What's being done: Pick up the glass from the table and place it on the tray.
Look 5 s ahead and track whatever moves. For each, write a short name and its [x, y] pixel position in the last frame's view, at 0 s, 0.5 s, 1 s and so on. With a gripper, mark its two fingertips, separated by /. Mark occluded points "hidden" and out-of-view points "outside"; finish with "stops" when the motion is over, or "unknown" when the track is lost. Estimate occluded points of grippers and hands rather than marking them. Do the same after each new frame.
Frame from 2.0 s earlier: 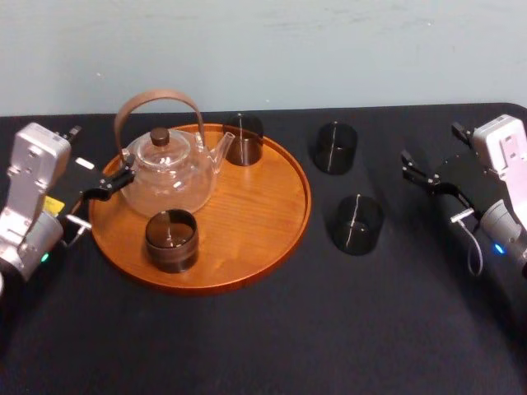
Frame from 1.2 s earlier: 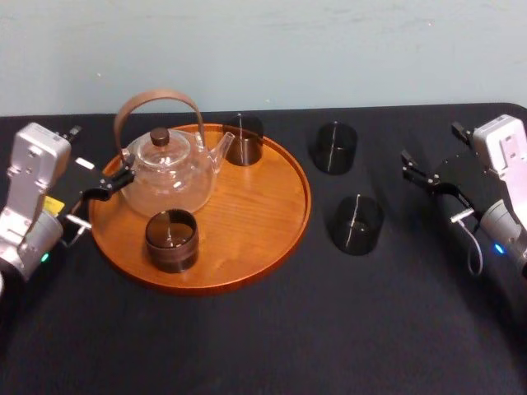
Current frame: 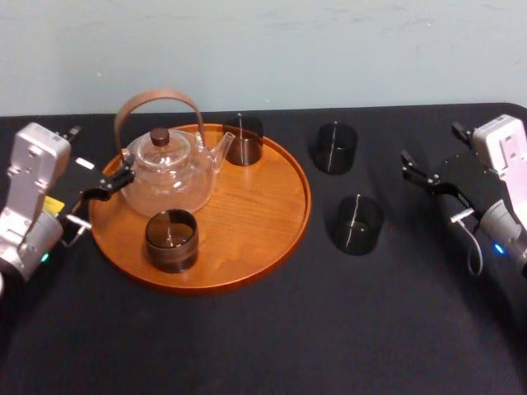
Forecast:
robot's right gripper: [407, 156]/[454, 132] [390, 176]/[432, 147] [376, 198]/[417, 165] [360, 218]/[398, 184] [352, 232]/[389, 199] [352, 236]/[388, 204] [350, 241]/[385, 210] [345, 238]/[380, 208] [337, 232]/[372, 204] stops

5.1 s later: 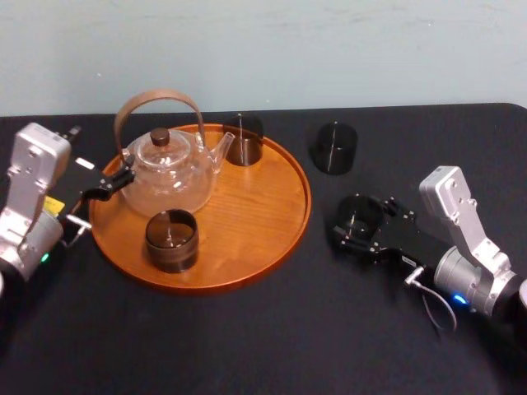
smoky glass cup: [357, 224] [356, 217] [344, 200] [315, 186] [283, 188] [259, 196] [247, 207] [240, 214] [238, 217] [235, 220] [234, 222]
robot's right gripper: [339, 232]/[370, 205] [337, 229]/[369, 202] [327, 207]/[359, 177] [293, 196]/[323, 164] [262, 198]/[292, 165] [238, 207]/[267, 173] [227, 220]/[254, 185] [223, 227]/[249, 193] [221, 230]/[248, 195] [218, 233]/[244, 198] [216, 234]/[242, 200]

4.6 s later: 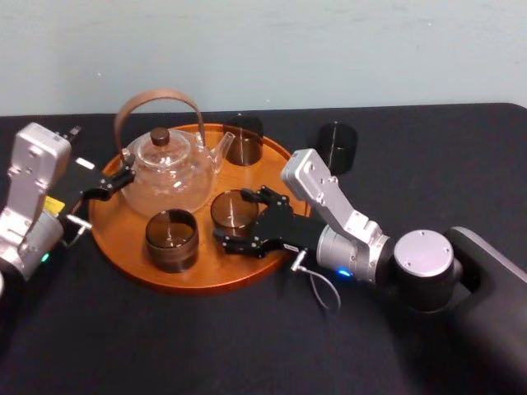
robot's right gripper: [216, 233]/[242, 198] [216, 234]/[242, 200] [215, 236]/[243, 198] [220, 242]/[249, 204] [249, 247]/[278, 211] [279, 254]/[310, 218] [320, 239]/[354, 207] [363, 206]/[401, 181] [362, 169]/[400, 146] [335, 163]/[371, 140] [330, 159]/[365, 137]

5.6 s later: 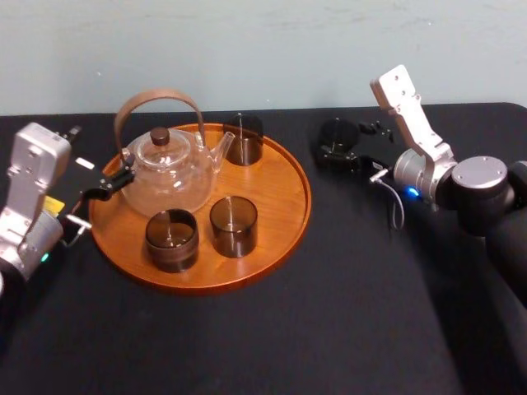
smoky glass cup: [338, 145] [337, 144] [336, 144] [329, 145] [313, 147] [296, 149] [286, 153] [278, 158] [273, 162] [268, 164] [264, 167]
robot's right gripper: [326, 151]/[361, 130] [318, 149]/[353, 127] [320, 147]/[352, 127] [316, 147]/[348, 125] [303, 149]/[335, 124] [279, 156]/[310, 129] [268, 162]/[297, 135] [261, 166]/[290, 138] [256, 169]/[284, 141] [249, 173]/[277, 144] [246, 175]/[274, 146]

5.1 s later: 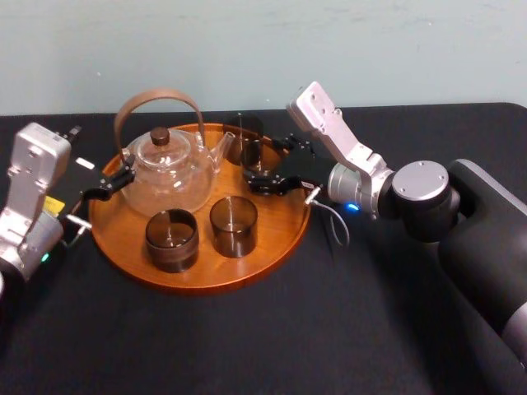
robot's right gripper: [246, 175]/[274, 146] [246, 179]/[274, 149] [245, 181]/[273, 152] [246, 183]/[274, 154] [247, 184]/[274, 155] [246, 188]/[276, 157] [249, 185]/[279, 154] [259, 192]/[290, 161] [269, 196]/[299, 166] [288, 184]/[320, 153] [327, 166]/[364, 138]

